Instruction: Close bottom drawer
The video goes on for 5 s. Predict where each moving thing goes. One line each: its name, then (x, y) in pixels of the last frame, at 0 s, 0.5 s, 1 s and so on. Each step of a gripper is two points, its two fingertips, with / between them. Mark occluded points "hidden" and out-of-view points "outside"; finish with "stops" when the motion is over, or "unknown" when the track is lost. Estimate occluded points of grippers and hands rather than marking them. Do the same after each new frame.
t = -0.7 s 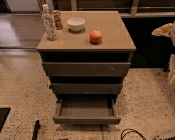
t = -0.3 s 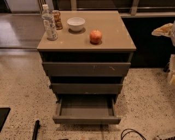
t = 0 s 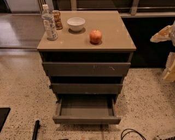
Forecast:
robot gripper: (151, 40)/(163, 79) (138, 75)/(142, 87) (130, 92)/(131, 96) (124, 101)/(125, 104) (118, 107)/(120, 111) (114, 113)/(115, 116) (111, 116)/(112, 119) (110, 120)/(110, 122) (108, 122)/(108, 124) (105, 123)/(106, 126) (103, 123)/(104, 125)

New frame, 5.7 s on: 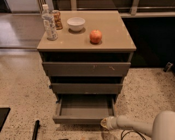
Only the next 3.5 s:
gray drawer: (87, 109) (87, 108) (87, 106) (87, 103) (87, 100) (87, 98) stops
robot gripper: (101, 122)/(101, 124) (100, 120)/(100, 122) (99, 116)/(99, 118) (98, 111)/(98, 113) (97, 106)/(97, 108) (96, 104)/(96, 106) (97, 108)/(97, 110) (98, 110)/(98, 112)

